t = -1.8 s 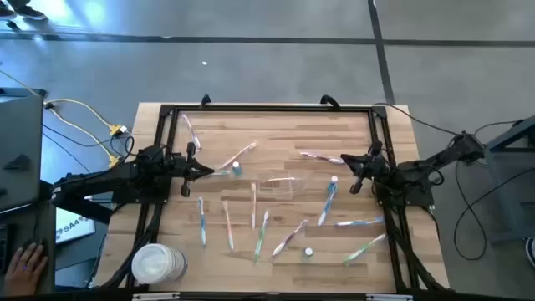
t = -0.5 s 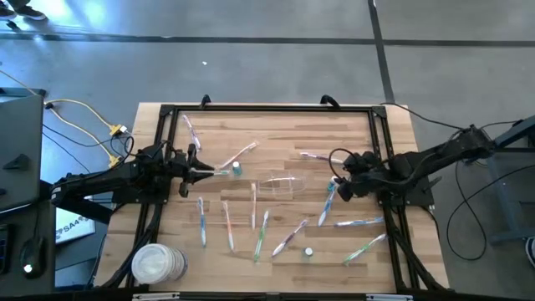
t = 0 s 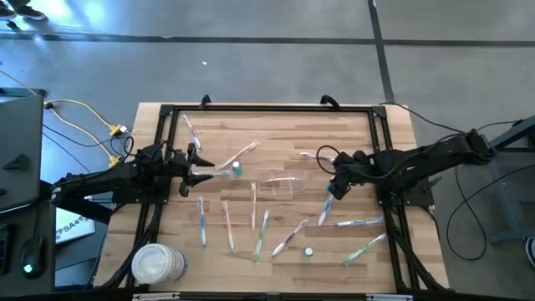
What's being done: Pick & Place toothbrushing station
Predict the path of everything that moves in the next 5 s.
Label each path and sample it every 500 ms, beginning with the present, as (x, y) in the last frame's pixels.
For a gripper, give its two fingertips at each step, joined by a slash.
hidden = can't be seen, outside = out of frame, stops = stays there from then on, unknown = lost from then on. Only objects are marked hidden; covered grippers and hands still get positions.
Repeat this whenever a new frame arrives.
teal toothpaste tube with white cap: (333, 184) hidden hidden hidden hidden hidden (293, 170) (288, 173) (285, 179) hidden hidden
robot's right gripper: (330, 180)/(338, 170) (328, 183)/(337, 174) (331, 180)/(335, 176) (331, 181)/(334, 177) (331, 180)/(333, 176) (322, 177)/(324, 172) (298, 170)/(300, 165) (282, 174)/(283, 169) (283, 177)/(284, 173) (290, 176)/(291, 172) (291, 181)/(292, 176)

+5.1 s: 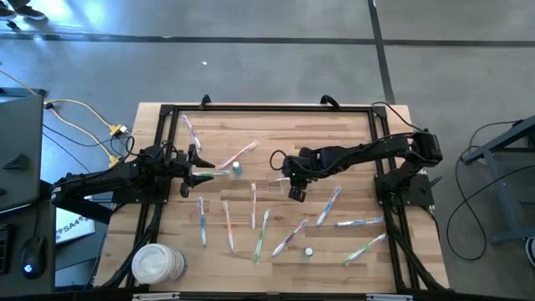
robot's right gripper: (291, 181)/(292, 176) (291, 182)/(292, 177) (289, 183)/(291, 176) (289, 183)/(292, 174) (297, 177)/(300, 167) (325, 188)/(329, 178) (341, 208)/(346, 199) (330, 189)/(336, 180) (326, 163)/(332, 154) (326, 164)/(330, 155) (324, 161)/(328, 153)

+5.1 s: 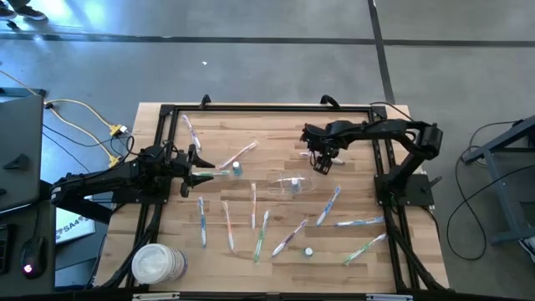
purple wrapped toothbrush: (323, 158) (323, 158) (322, 159) (322, 159) (323, 158) (331, 155) (333, 150) (313, 154) (290, 172) (286, 177) (284, 180)
robot's left gripper: (215, 169)/(214, 180) (215, 169)/(214, 180) (215, 169)/(214, 180) (215, 169)/(214, 180) (215, 169)/(214, 180) (215, 169)/(214, 179) (215, 169)/(214, 179) (212, 166)/(208, 177) (211, 162)/(207, 174) (255, 174)/(253, 188) (272, 173)/(270, 187)
robot's right gripper: (324, 160)/(328, 152) (323, 161)/(327, 152) (322, 162)/(326, 153) (324, 163)/(328, 157) (327, 160)/(328, 160) (334, 153)/(334, 153) (338, 147)/(338, 147) (304, 159)/(304, 159) (283, 172)/(283, 172) (277, 179)/(277, 179) (275, 179)/(275, 179)

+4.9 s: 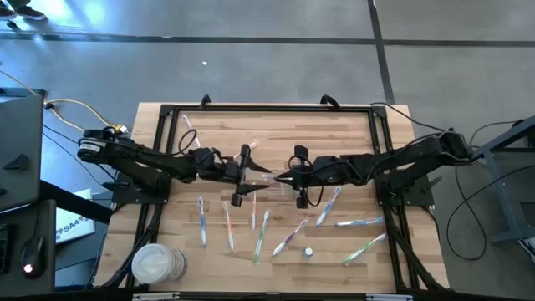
purple wrapped toothbrush: (284, 180) (283, 179) (281, 174) (278, 173) (278, 173) (277, 174) (273, 175) (273, 170) (276, 172) (278, 175) (280, 176)
robot's left gripper: (272, 174)/(270, 188) (272, 169)/(271, 183) (272, 165)/(272, 179) (272, 164)/(272, 177) (272, 171)/(272, 172) (272, 172)/(272, 172) (277, 171)/(277, 171) (278, 163)/(278, 164) (280, 166)/(281, 166) stops
robot's right gripper: (275, 179)/(275, 179) (273, 178)/(273, 178) (271, 173)/(271, 172) (270, 172)/(270, 172) (270, 174)/(270, 173) (276, 174)/(278, 163) (293, 176)/(297, 162) stops

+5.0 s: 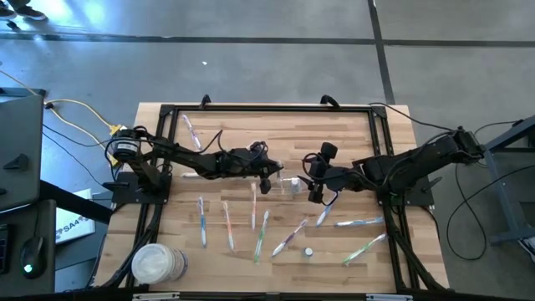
purple wrapped toothbrush: (280, 176) (278, 176) (275, 176) (273, 176) (269, 176) stops
robot's left gripper: (283, 166)/(283, 168) (283, 166)/(283, 169) (283, 168)/(284, 172) (282, 163)/(285, 173) (286, 160)/(289, 171) (286, 160)/(289, 171) (285, 154)/(288, 165) (276, 140)/(280, 153) (235, 146)/(239, 158) (234, 158)/(237, 169) (235, 162)/(238, 173)

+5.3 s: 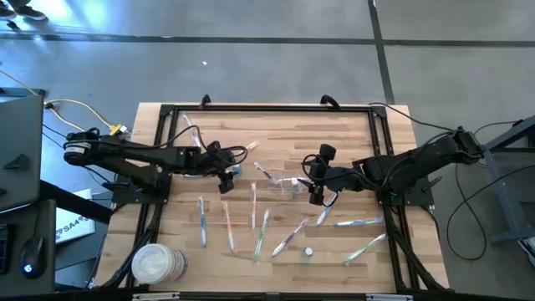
teal toothpaste tube with white cap: (237, 169) (237, 170) (237, 170) (238, 168) (238, 163) (256, 166) (274, 169) (286, 169) (288, 167) (289, 171) (289, 173)
robot's left gripper: (234, 161)/(238, 171) (236, 163)/(240, 173) (236, 163)/(239, 171) (237, 164)/(238, 168) (238, 158)/(240, 162) (247, 142)/(250, 147) (273, 163)/(274, 168) (286, 163)/(287, 167) (287, 164)/(288, 169) stops
robot's right gripper: (297, 178)/(301, 164) (297, 178)/(301, 164) (297, 178)/(301, 164) (297, 178)/(301, 164) (297, 178)/(301, 164) (297, 177)/(301, 163) (304, 166)/(311, 153) (311, 167)/(319, 153) stops

